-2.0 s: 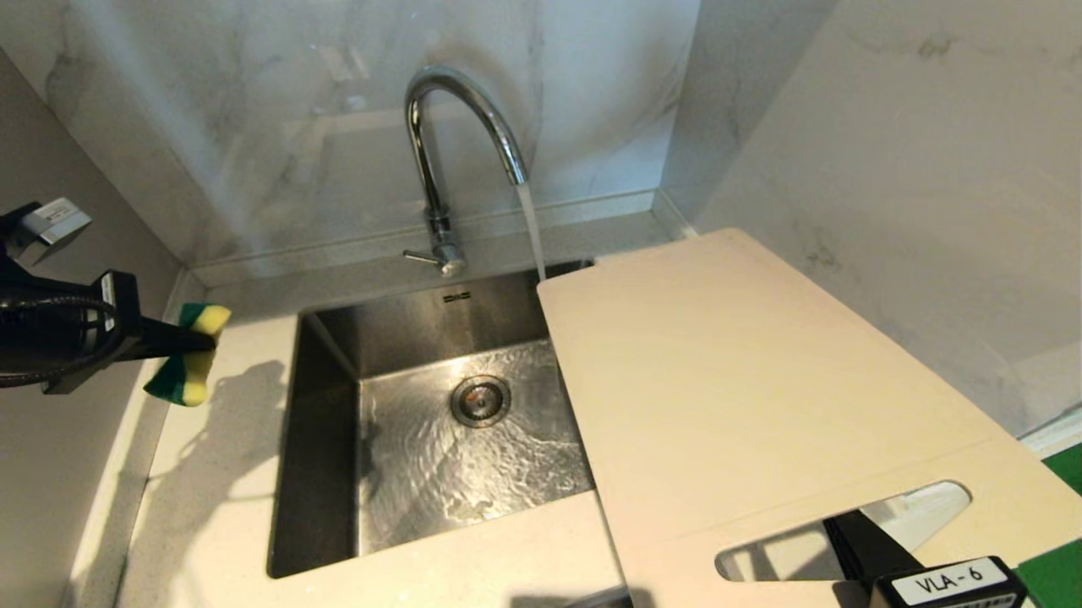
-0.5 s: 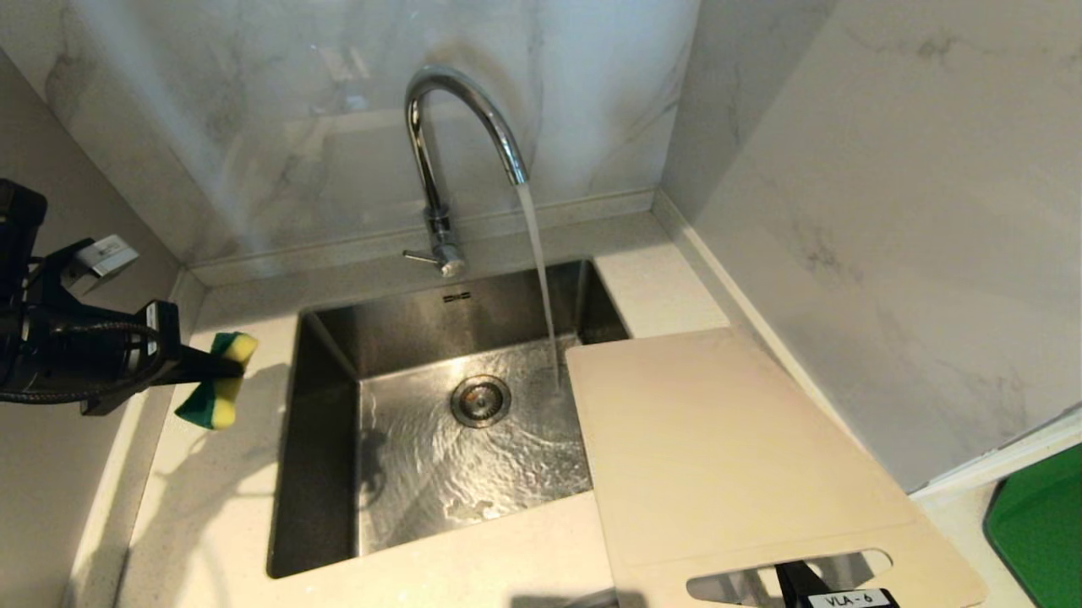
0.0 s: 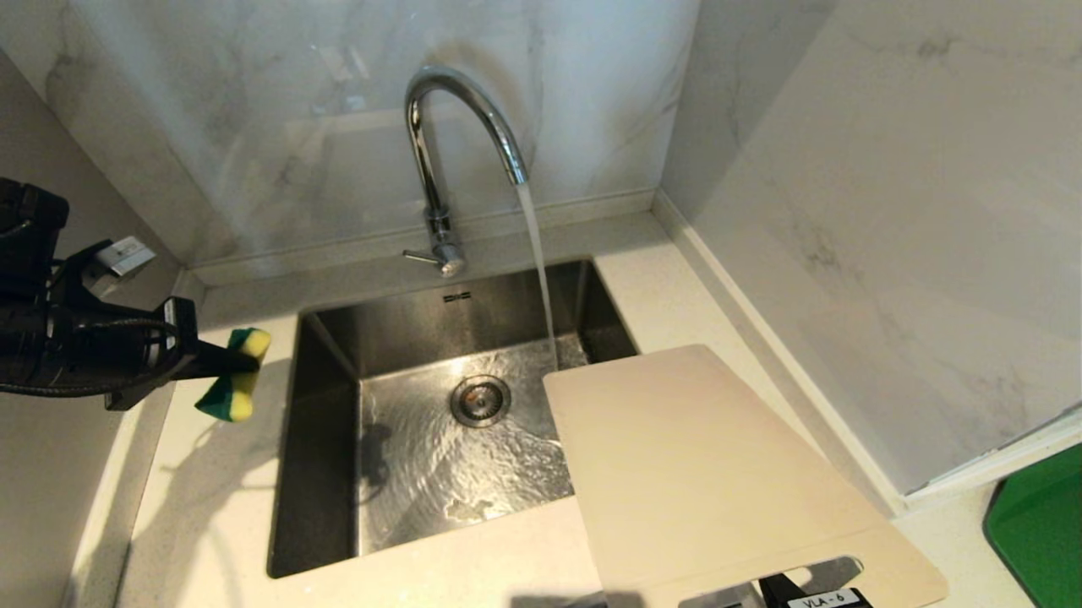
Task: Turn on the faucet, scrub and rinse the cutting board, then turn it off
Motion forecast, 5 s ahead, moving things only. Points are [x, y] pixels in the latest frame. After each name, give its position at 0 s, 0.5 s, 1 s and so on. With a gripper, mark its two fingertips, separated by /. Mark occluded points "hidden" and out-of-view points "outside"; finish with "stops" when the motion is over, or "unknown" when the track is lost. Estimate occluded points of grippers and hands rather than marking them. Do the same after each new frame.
beige cutting board: [702, 481] [709, 484] [704, 482] [698, 479] [691, 477] [683, 475] [672, 472] [666, 471] [663, 464] stops
yellow and green sponge: [235, 373] [239, 366] [259, 363] [280, 373] [288, 383] [297, 394] [306, 401] stops
robot's left gripper: [246, 369]/[248, 368] [251, 362]/[252, 361] [265, 355]/[266, 354] [294, 373]/[296, 372] [302, 381]/[303, 380] [308, 389]/[309, 387] [317, 398]/[318, 397] stops
robot's right gripper: [769, 576]/[768, 567] [780, 594]/[779, 585] outside/[768, 598] outside/[724, 596] outside outside outside outside outside/[703, 590] outside/[701, 573] outside/[704, 562]

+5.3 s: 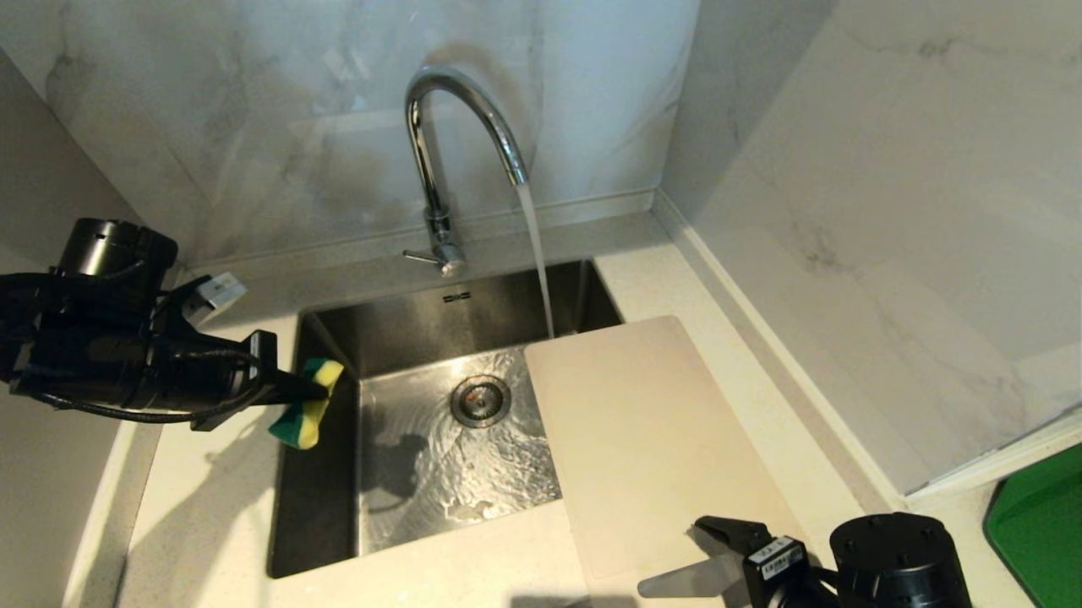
yellow and green sponge: [306, 402] [308, 404] [310, 406] [313, 409] [314, 410] [317, 414] [320, 420] [323, 423] [321, 423] [312, 415] [293, 414]
robot's left gripper: [317, 397]/[319, 396] [319, 400]/[320, 399] [319, 401]/[321, 400] [322, 404]/[323, 403] [323, 405]/[324, 404] [325, 408]/[327, 407] [331, 417]/[333, 416] [337, 423]/[338, 422] [331, 419]/[333, 418] [320, 409]/[321, 408] [296, 405]/[298, 404]
robot's right gripper: outside/[703, 530] [698, 490]/[688, 383] [695, 293]/[711, 212] [735, 68]/[737, 66] outside outside outside outside outside outside outside

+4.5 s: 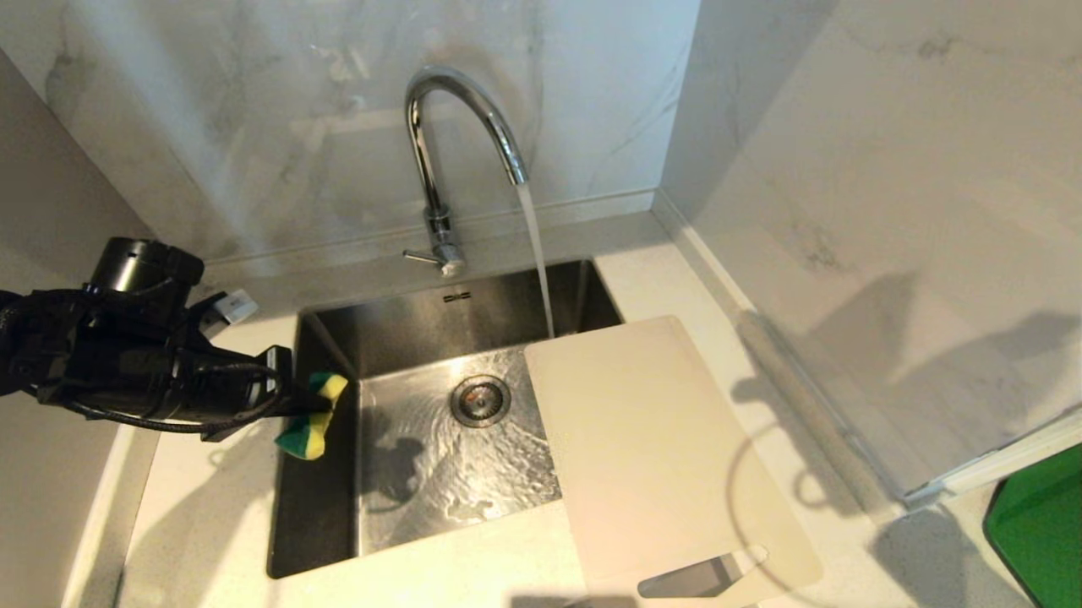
yellow and green sponge: [313, 415] [295, 414] [278, 413] [270, 418] [267, 428] [264, 437] [260, 438] [256, 440] [255, 442] [258, 440] [263, 431]
robot's left gripper: [321, 410]/[323, 409] [297, 406]/[299, 405] [288, 407]/[290, 406] [281, 411]/[283, 410] [280, 421]/[281, 420] [276, 431]/[278, 430] [273, 429]/[275, 428] [268, 432]/[270, 431] [268, 434]/[270, 433] [270, 434]/[272, 433] [275, 422]/[277, 421]
robot's right gripper: outside outside outside [976, 109]/[979, 109] [1016, 224]/[1018, 224] outside outside outside outside outside outside

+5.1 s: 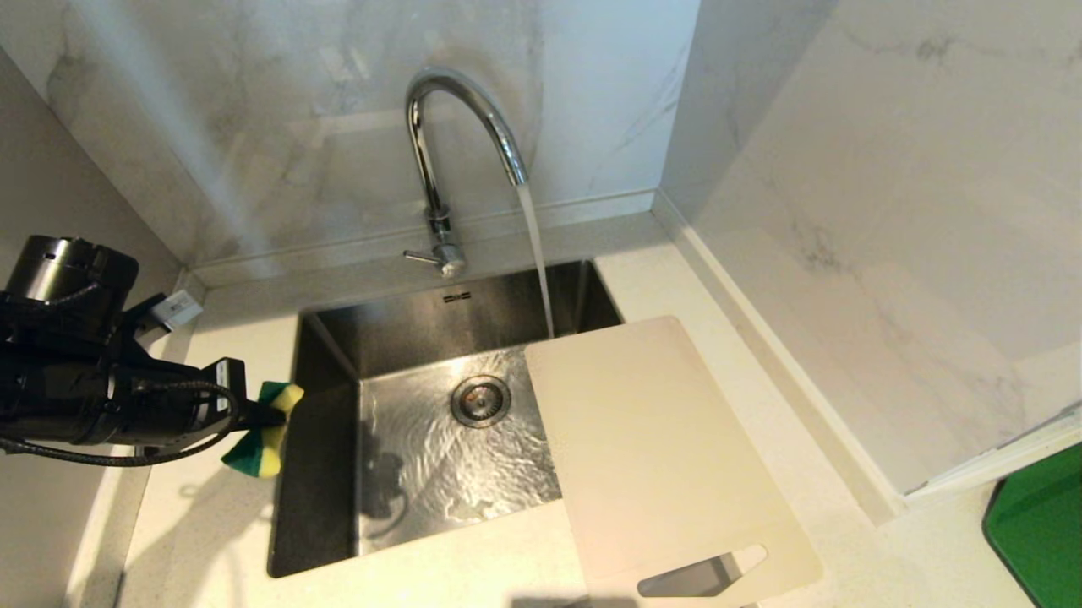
yellow and green sponge: [264, 429] [260, 428] [218, 429] [191, 472] [195, 490] [207, 502] [216, 512] stops
robot's left gripper: [275, 422]/[277, 421] [272, 422]/[274, 421] [234, 419]/[236, 418] [195, 464]/[198, 464] [217, 492]/[219, 491] [219, 505]/[225, 503] [187, 508]/[242, 493] [162, 467]/[236, 445] [207, 403]/[231, 395] [263, 349]/[264, 349] [307, 307]/[308, 306]

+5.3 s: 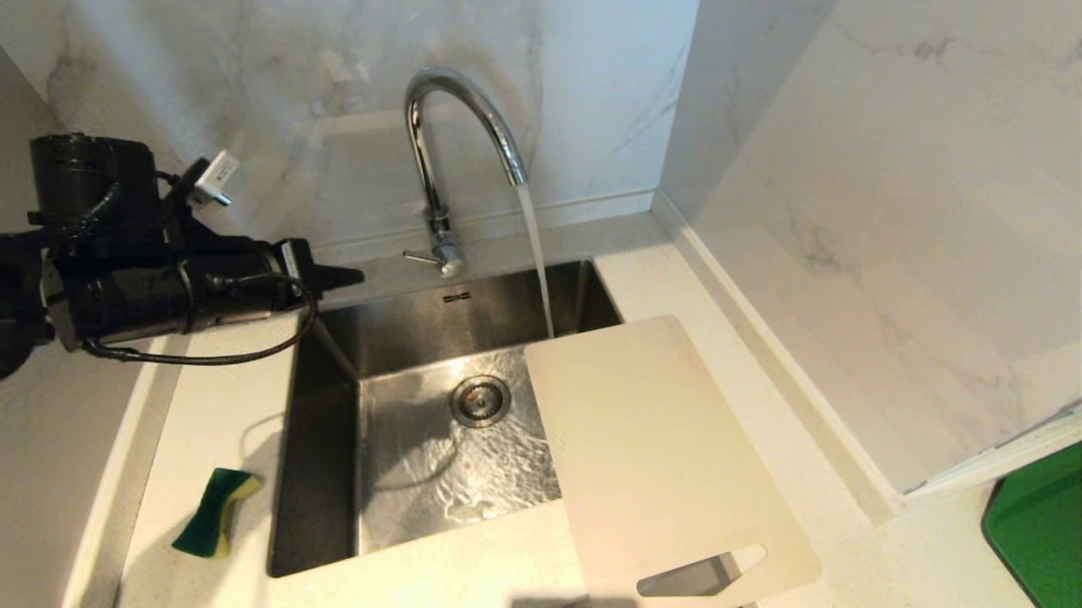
robot's left gripper: [353, 279]/[354, 278] [406, 270]/[407, 270] [429, 283]/[430, 284] [429, 283]/[430, 284] [437, 285]/[438, 286] [431, 278]/[432, 278] [421, 266]/[422, 266] [412, 261]/[413, 261] [401, 253]/[402, 253] [397, 251]/[398, 251] [400, 274]/[401, 274]

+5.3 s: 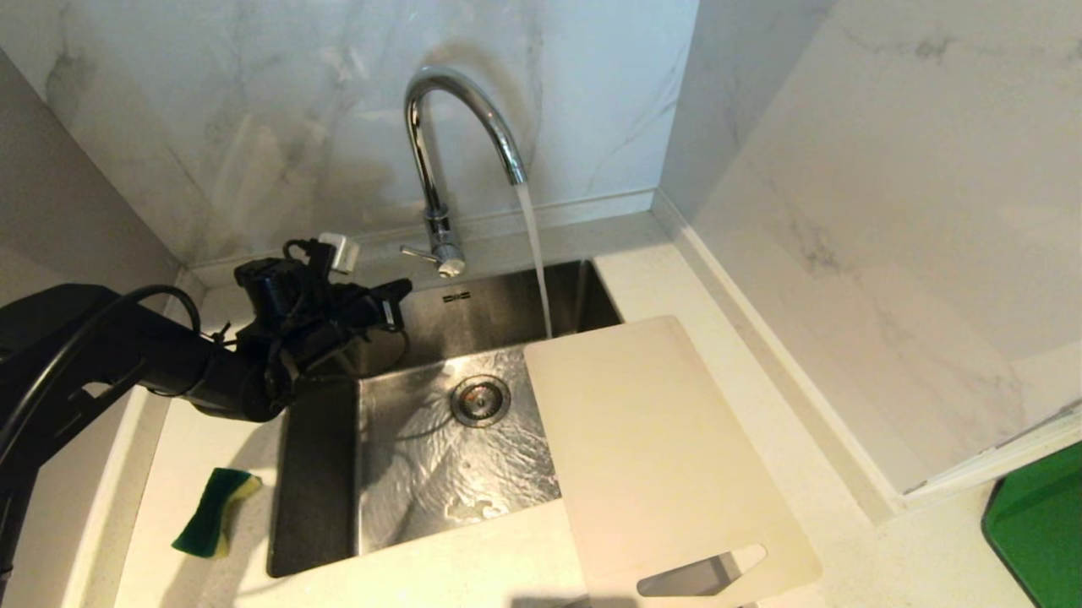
robot's left gripper: [407, 285]/[408, 285] [422, 298]/[423, 299] [441, 274]/[442, 274] [441, 267]/[442, 267] [426, 256]/[427, 256] [421, 251]/[422, 251] [418, 253]/[419, 253] [416, 253]/[417, 253] [419, 225]/[420, 225] [314, 218]/[316, 217] [177, 252]/[178, 252]

